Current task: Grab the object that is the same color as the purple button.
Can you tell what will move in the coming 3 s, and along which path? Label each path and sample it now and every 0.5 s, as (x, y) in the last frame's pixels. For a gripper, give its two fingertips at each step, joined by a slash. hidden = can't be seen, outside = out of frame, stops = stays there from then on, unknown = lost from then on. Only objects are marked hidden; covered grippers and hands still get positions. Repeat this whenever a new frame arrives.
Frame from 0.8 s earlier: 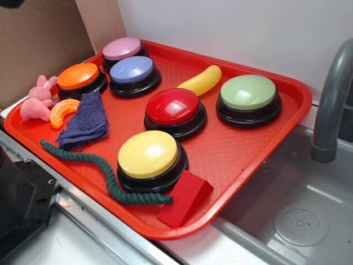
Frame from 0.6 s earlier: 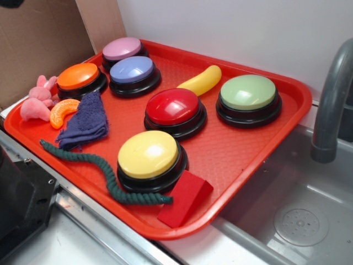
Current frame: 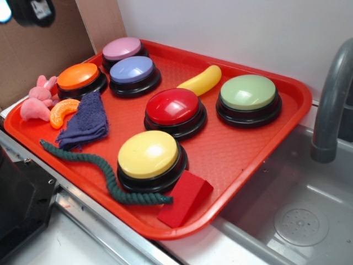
dark purple cloth: (86, 123) (86, 123) (86, 123) (86, 124) (82, 125) (67, 101) (58, 87)
robot's right gripper: (9, 22)/(44, 22) (50, 72)/(92, 66) (71, 100)/(111, 92) (82, 120)/(118, 110) (89, 121)/(113, 113) (87, 98)/(102, 97) (83, 55)/(95, 56)

